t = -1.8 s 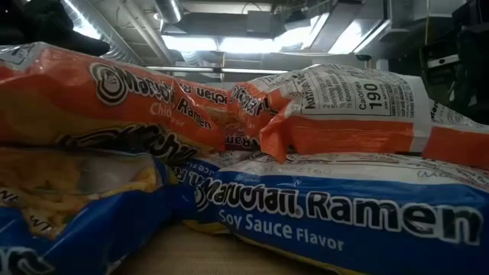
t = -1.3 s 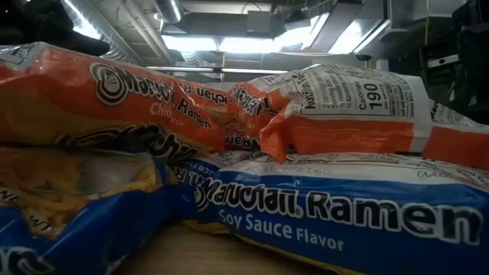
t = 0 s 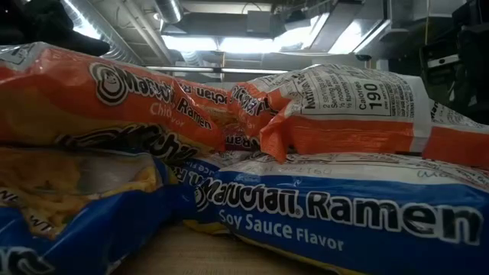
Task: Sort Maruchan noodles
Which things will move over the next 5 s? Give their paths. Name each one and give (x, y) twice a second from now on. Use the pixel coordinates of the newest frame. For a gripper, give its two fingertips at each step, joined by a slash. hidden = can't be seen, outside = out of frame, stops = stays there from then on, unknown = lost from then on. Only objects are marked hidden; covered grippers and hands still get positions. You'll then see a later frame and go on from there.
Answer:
robot's left gripper: (106, 47)/(106, 47) (106, 47)/(106, 47) (106, 47)/(106, 47) (106, 47)/(106, 47) (106, 47)/(106, 47) (106, 47)/(106, 47) (107, 47)/(107, 47) (108, 47)/(108, 47) (110, 47)/(110, 47) (116, 54)/(116, 54) (116, 48)/(116, 48)
robot's right gripper: outside outside outside/(485, 20) outside outside/(393, 6) (363, 34)/(356, 51) (376, 47)/(362, 63) (313, 28)/(308, 45) (319, 7)/(313, 54) (338, 64)/(358, 101) (343, 87)/(369, 122)

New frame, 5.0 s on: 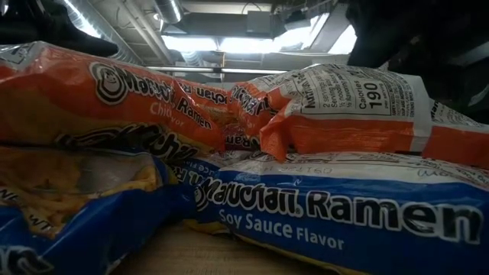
orange chicken ramen packet: (355, 115) (354, 113) (353, 113) (353, 114) (325, 117) (319, 93) (312, 79) (295, 105) (281, 127) (281, 127) (278, 130)
orange chicken ramen packet: (205, 104) (205, 104) (202, 103) (199, 102) (193, 107) (195, 109) stops
robot's left gripper: (116, 48)/(116, 48) (116, 37)/(116, 37) (117, 38)/(117, 38) (118, 43)/(118, 43) (119, 44)/(119, 44) (119, 47)/(119, 47) (119, 48)/(119, 48) (119, 48)/(119, 48) (120, 53)/(120, 53) stops
robot's right gripper: (343, 87)/(369, 122) (345, 81)/(366, 126) (328, 120)/(350, 154) (343, 135)/(351, 149) (314, 114)/(314, 115) (299, 58)/(299, 58) (317, 39)/(317, 39) (332, 51)/(333, 51) (260, 74)/(284, 87) (258, 115)/(287, 121) (264, 129)/(280, 133)

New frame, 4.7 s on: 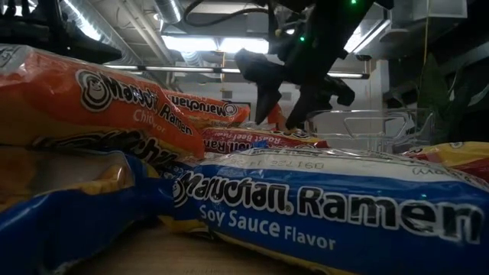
orange chicken ramen packet: (281, 127) (276, 132) (269, 109) (318, 72) (369, 121) (372, 141) hidden hidden hidden hidden hidden
robot's left gripper: (120, 53)/(120, 53) (120, 55)/(120, 55) (120, 59)/(120, 59) (120, 59)/(120, 59) (120, 60)/(120, 60) (120, 60)/(120, 60) (120, 63)/(120, 63) (119, 63)/(119, 63) (119, 63)/(119, 63) (120, 61)/(120, 61) (119, 55)/(119, 55)
robot's right gripper: (257, 126)/(285, 131) (271, 130)/(272, 130) (269, 92)/(269, 92) (319, 48)/(319, 48) (365, 97)/(365, 97) (358, 122)/(364, 117) (347, 84)/(356, 91) (372, 118)/(373, 114) (396, 122)/(403, 107) (330, 77)/(342, 76) (277, 11)/(292, 39)

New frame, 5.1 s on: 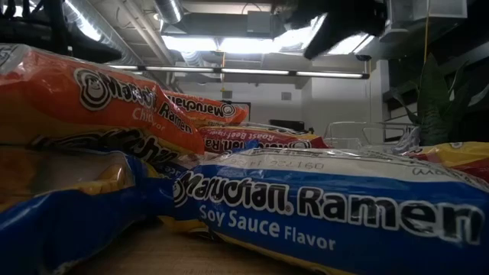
orange chicken ramen packet: (196, 112) (196, 112) (196, 112) (196, 112) (196, 112) (195, 113) (193, 112) (163, 55) (231, 83) (298, 111) (339, 132)
robot's left gripper: (120, 53)/(120, 53) (113, 21)/(111, 16) outside outside (106, 5)/outside (113, 19)/outside (115, 24)/(105, 2) (116, 24)/(105, 2) (116, 25)/(105, 3) (116, 27)/(106, 6) (118, 32)/(109, 12)
robot's right gripper: (291, 31)/(305, 57) (255, 43)/(260, 64) (223, 65)/(221, 82) (174, 76)/(170, 79) (169, 118)/(169, 105) (164, 141)/(170, 123) (166, 138)/(172, 133) (165, 66)/(171, 65) (271, 47)/(276, 44) (335, 95)/(340, 90) (336, 144)/(337, 138)

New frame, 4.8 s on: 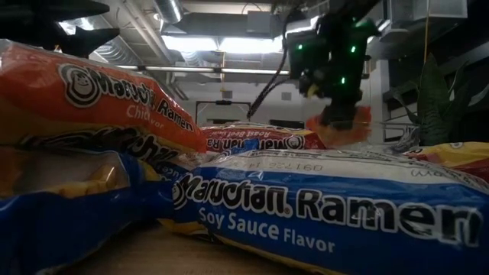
orange chicken ramen packet: (339, 128) (339, 137) (339, 145) (341, 151) stops
robot's left gripper: (117, 30)/(107, 9) (118, 35)/(109, 15) (118, 35)/(109, 15) (118, 36)/(110, 17) (118, 47)/(111, 28) (118, 51)/(111, 33) (119, 57)/(112, 39) (119, 57)/(112, 40) (119, 61)/(113, 44) stops
robot's right gripper: (338, 133)/(340, 127) (334, 149)/(334, 144) (335, 145)/(334, 132) (273, 70)/(281, 81) (217, 44)/(223, 54) (178, 79)/(197, 84) (186, 131)/(204, 114) (194, 159)/(208, 139) (202, 178)/(214, 158) (209, 171)/(214, 165) (183, 118)/(189, 116)

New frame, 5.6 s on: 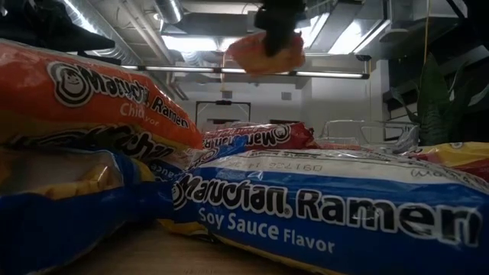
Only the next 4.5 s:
orange chicken ramen packet: (267, 53) (323, 97) (364, 128) (363, 131) (364, 134) (365, 138) (366, 141) (367, 144) (366, 149) (364, 149)
robot's left gripper: (119, 61)/(113, 44) (119, 63)/(113, 47) (119, 64)/(114, 48) (119, 65)/(115, 50) (119, 65)/(115, 50) (119, 66)/(115, 51) (119, 70)/(116, 55) stops
robot's right gripper: (268, 57)/(270, 52) (340, 87)/(341, 81) (373, 135)/(370, 129) (370, 134)/(366, 126) (362, 113)/(356, 101) (364, 111)/(360, 108) (370, 134)/(370, 134) (358, 126)/(357, 124) (360, 146)/(359, 144) (350, 139)/(350, 138)

